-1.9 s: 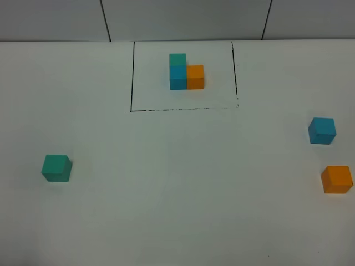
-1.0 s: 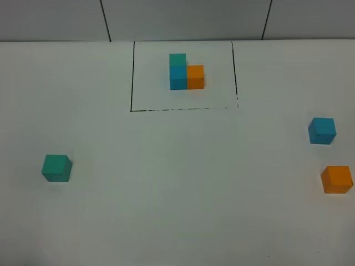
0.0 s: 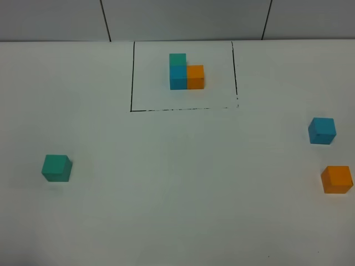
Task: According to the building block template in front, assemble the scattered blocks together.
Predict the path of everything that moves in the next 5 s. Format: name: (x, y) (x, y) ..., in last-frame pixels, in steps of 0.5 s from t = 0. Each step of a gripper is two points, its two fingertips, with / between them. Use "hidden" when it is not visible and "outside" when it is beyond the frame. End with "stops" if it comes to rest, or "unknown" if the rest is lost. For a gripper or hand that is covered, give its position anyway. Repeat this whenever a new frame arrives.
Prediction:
green cube: (57, 168) (57, 168) (57, 168) (57, 168) (57, 168) (57, 168) (57, 168) (66, 161) (83, 149) (99, 137) (142, 129)
left gripper: outside outside (6, 153)/(0, 155) (42, 163)/(0, 165) (62, 168)/(11, 169) (71, 168)/(21, 170) (75, 167)/(26, 169) (84, 161)/(42, 160) (97, 153)/(65, 147) (109, 144)/(89, 133) (147, 139)/(137, 124)

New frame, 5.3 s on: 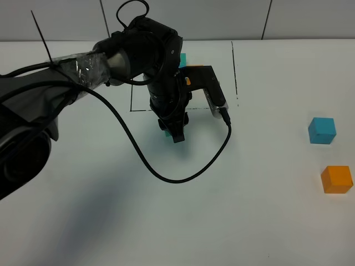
green cube: (174, 125) (178, 125) (183, 124) stops
left gripper: (175, 136)/(171, 119) (178, 137)/(178, 119) (183, 136)/(182, 118) (181, 136)/(184, 118) (181, 137)/(184, 117) (182, 144)/(186, 107) (177, 126)/(168, 92) (110, 117)/(93, 95) (43, 108)/(18, 98) outside outside

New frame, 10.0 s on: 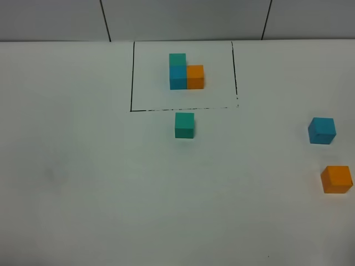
blue cube: (322, 131) (322, 131) (322, 131) (322, 131) (322, 131) (322, 131) (322, 131) (322, 131) (319, 131) (318, 127) (284, 133)
right gripper: outside outside (310, 128)/(354, 124) (307, 123)/(354, 118) (302, 131)/(350, 126) (299, 131)/(345, 127) (296, 131)/(342, 129) (293, 136)/(339, 135) (305, 137)/(333, 136) (306, 133)/(331, 132) (271, 139)/(298, 139)

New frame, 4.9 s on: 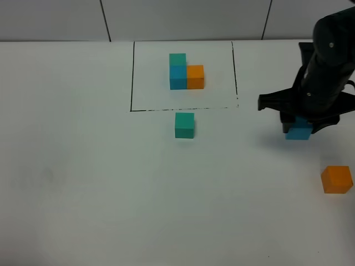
blue cube: (299, 126) (239, 153) (222, 153) (204, 152) (187, 152) (186, 151) (185, 150) (185, 146) stops
right gripper: (286, 132)/(313, 132) (226, 160)/(252, 160) (209, 159)/(234, 159) (192, 159)/(216, 158) (175, 158)/(198, 157) (174, 158)/(197, 157) (174, 157)/(196, 156) (174, 153)/(195, 152) stops

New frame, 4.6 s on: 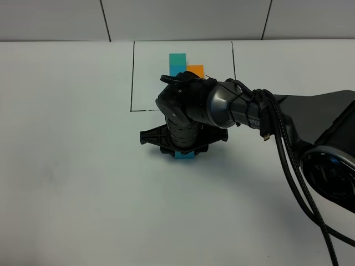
right gripper: (174, 154)/(195, 153) (174, 152)/(195, 151) (174, 150)/(195, 150) (174, 150)/(196, 149) (170, 148)/(200, 147) (168, 142)/(223, 138) (220, 149)/(276, 142) (254, 161)/(304, 156) (288, 173)/(332, 170) (317, 185)/(354, 182) (326, 190)/(353, 188)

